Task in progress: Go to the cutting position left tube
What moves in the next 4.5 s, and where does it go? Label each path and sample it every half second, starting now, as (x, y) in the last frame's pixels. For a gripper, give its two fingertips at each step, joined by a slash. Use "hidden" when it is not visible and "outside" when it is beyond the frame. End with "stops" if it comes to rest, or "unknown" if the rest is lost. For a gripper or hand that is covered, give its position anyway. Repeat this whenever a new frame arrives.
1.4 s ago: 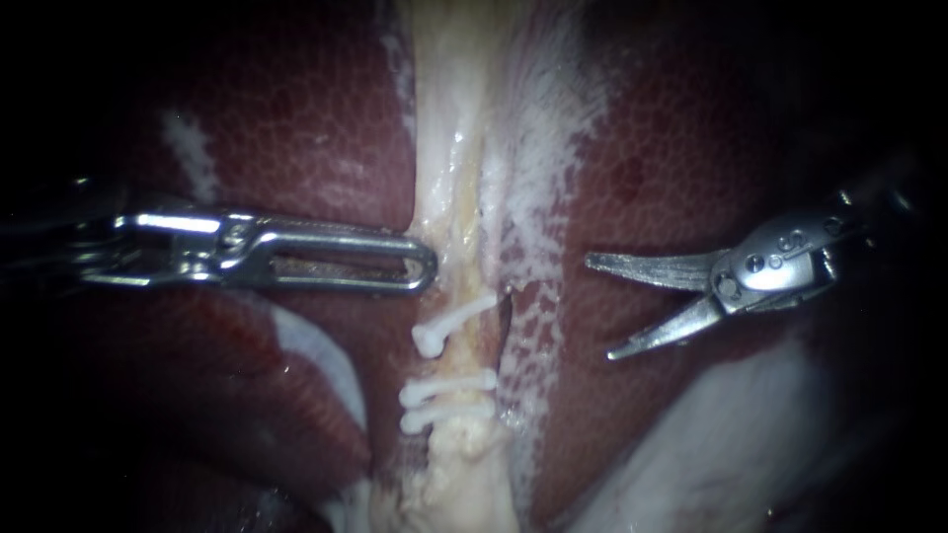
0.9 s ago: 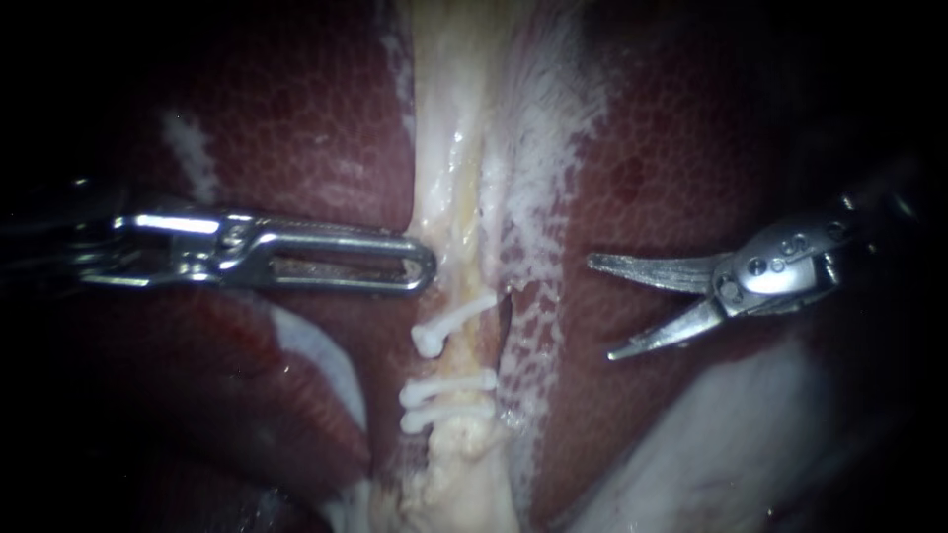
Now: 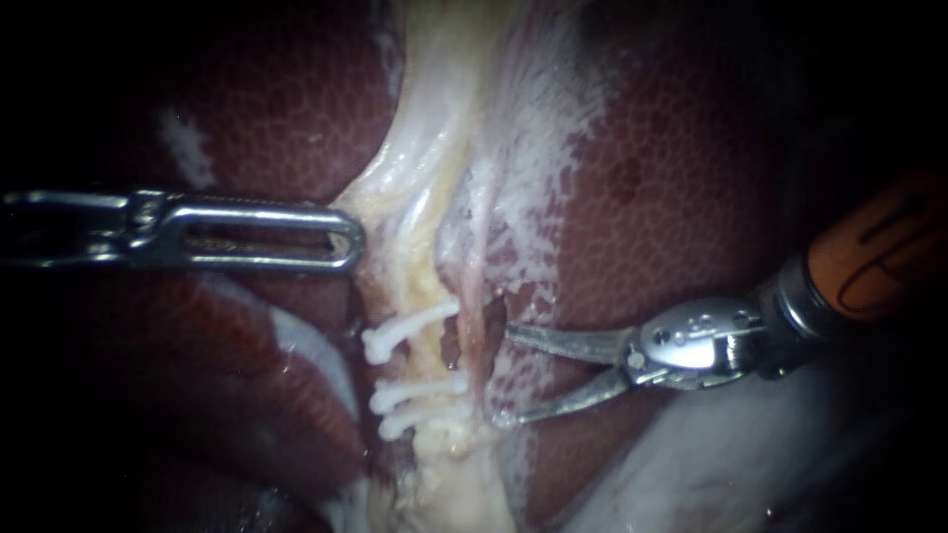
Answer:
right gripper: (504, 332)/(512, 422) (467, 338)/(474, 423) (431, 343)/(436, 423) (430, 349)/(409, 431) (419, 363)/(419, 449) (389, 362)/(392, 442) (387, 352)/(379, 428) (385, 354)/(376, 422) (379, 357)/(372, 420) (370, 375)/(363, 401)

